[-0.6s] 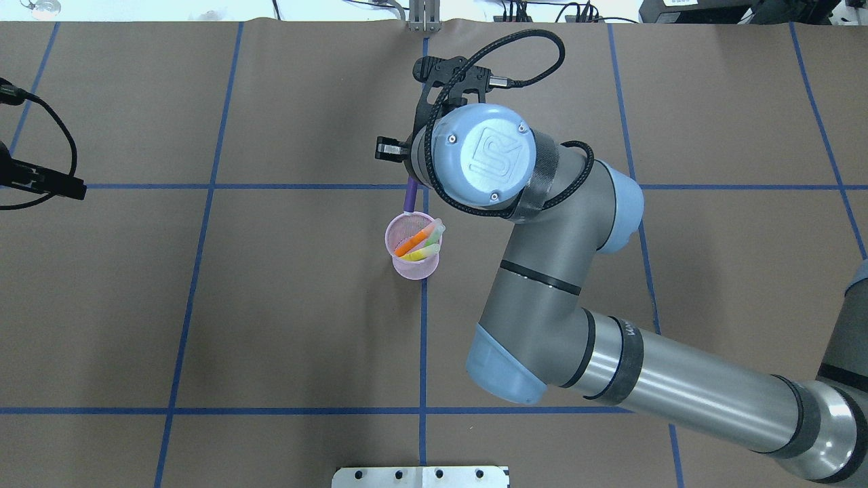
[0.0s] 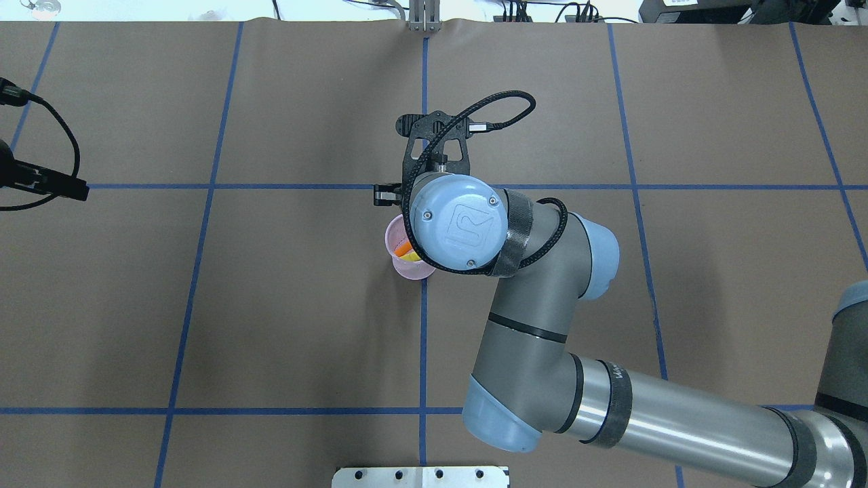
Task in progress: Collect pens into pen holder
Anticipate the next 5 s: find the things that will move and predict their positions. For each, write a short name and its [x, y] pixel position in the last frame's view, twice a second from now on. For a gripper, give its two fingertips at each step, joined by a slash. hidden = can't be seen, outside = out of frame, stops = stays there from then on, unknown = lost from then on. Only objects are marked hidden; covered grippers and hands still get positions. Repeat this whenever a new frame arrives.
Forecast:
robot's left gripper: [24, 180]/[84, 194] [26, 180]/[86, 193] [26, 179]/[86, 193] outside/[50, 200] outside outside outside outside outside outside outside
robot's right gripper: [409, 190]/[419, 190] [406, 198]/[416, 198] [389, 196]/[435, 196] [475, 173]/[530, 171] [632, 166]/[685, 162] [820, 166]/outside outside outside outside outside outside

